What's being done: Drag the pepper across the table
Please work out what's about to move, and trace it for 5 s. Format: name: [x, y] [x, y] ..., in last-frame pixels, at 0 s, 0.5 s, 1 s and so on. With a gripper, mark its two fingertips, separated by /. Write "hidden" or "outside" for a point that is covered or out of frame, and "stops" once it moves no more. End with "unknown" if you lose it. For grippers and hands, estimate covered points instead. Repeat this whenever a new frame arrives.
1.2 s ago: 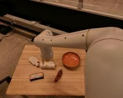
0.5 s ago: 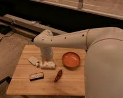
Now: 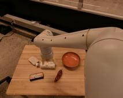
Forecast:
dark red pepper: [59, 76] [59, 76] [59, 76] [59, 76] [59, 76] [59, 76] [59, 76] [58, 76] [58, 76] [57, 77] [53, 81]
robot's right gripper: [44, 64]/[56, 63] [44, 64]/[56, 63] [44, 64]/[56, 63] [44, 65]/[56, 64] [49, 72]/[61, 72] [52, 77]/[63, 79] [52, 80]/[63, 82] [53, 80]/[63, 82] [57, 80]/[60, 80] [57, 81]/[58, 81] [53, 84]/[54, 84]

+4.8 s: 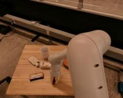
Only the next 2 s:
dark red pepper: [55, 79] [50, 83] [47, 88] [44, 93] [42, 96]
robot's right gripper: [55, 83]/[56, 83] [51, 87]/[51, 87] [47, 93]/[48, 93] outside outside

